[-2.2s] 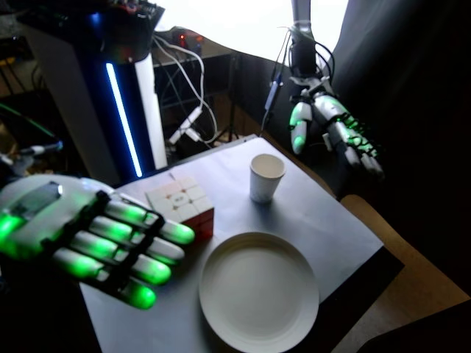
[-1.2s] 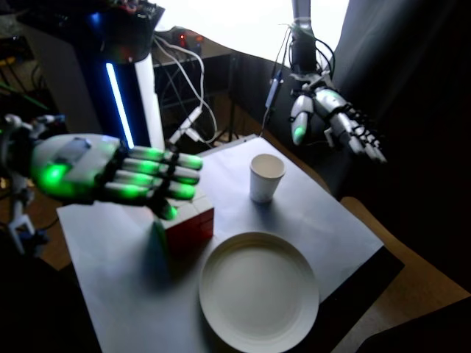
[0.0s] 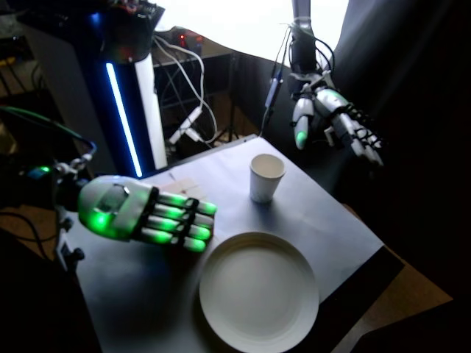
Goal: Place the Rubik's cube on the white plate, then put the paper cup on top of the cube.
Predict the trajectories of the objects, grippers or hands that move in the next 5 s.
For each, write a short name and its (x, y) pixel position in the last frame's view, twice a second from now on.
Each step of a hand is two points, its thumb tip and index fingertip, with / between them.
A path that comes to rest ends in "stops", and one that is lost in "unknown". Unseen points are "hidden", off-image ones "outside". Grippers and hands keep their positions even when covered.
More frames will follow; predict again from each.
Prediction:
Rubik's cube: (182, 214) (184, 212) (200, 222) (224, 240) (247, 258) (258, 269) (260, 275) (261, 279) stops
left robot hand: (163, 199)/(216, 210) (162, 195)/(217, 210) (177, 201)/(232, 223) (202, 212)/(257, 245) (227, 223)/(282, 266) (229, 226)/(285, 263) (214, 222)/(273, 242) (174, 211)/(228, 217) (132, 215)/(168, 219) stops
right robot hand: (300, 149)/(361, 156) (299, 150)/(361, 161) (300, 150)/(361, 162) (301, 150)/(362, 160) (302, 149)/(363, 158) (303, 148)/(363, 155) (304, 147)/(363, 152) (293, 141)/(354, 151) (267, 141)/(325, 153) (252, 147)/(297, 165) (256, 159)/(284, 186)

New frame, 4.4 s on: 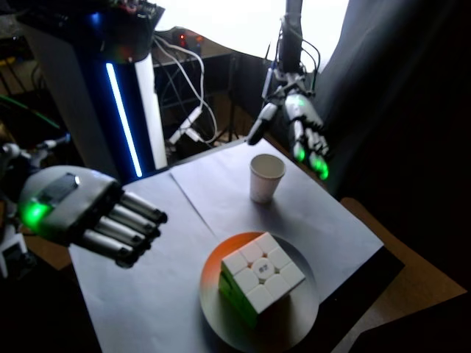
white paper cup: (266, 178) (267, 179) (268, 179) (271, 168) (274, 181) (269, 200) (270, 220) (272, 235) (277, 240) (280, 244) (282, 246)
left robot hand: (131, 215)/(166, 219) (132, 215)/(168, 218) (132, 215)/(168, 219) (133, 216)/(170, 219) (132, 218)/(168, 222) (132, 218)/(168, 221) (134, 218)/(171, 220) (134, 218)/(170, 220) (133, 218)/(168, 222) (131, 218)/(166, 225) (133, 200)/(166, 213)
right robot hand: (251, 144)/(300, 161) (255, 157)/(286, 182) (258, 162)/(275, 184) (260, 147)/(280, 174) (264, 153)/(288, 179) (262, 166)/(282, 198) (267, 187)/(281, 229) (267, 202)/(284, 251) (260, 210)/(301, 268) (261, 191)/(321, 232) (268, 158)/(337, 177)

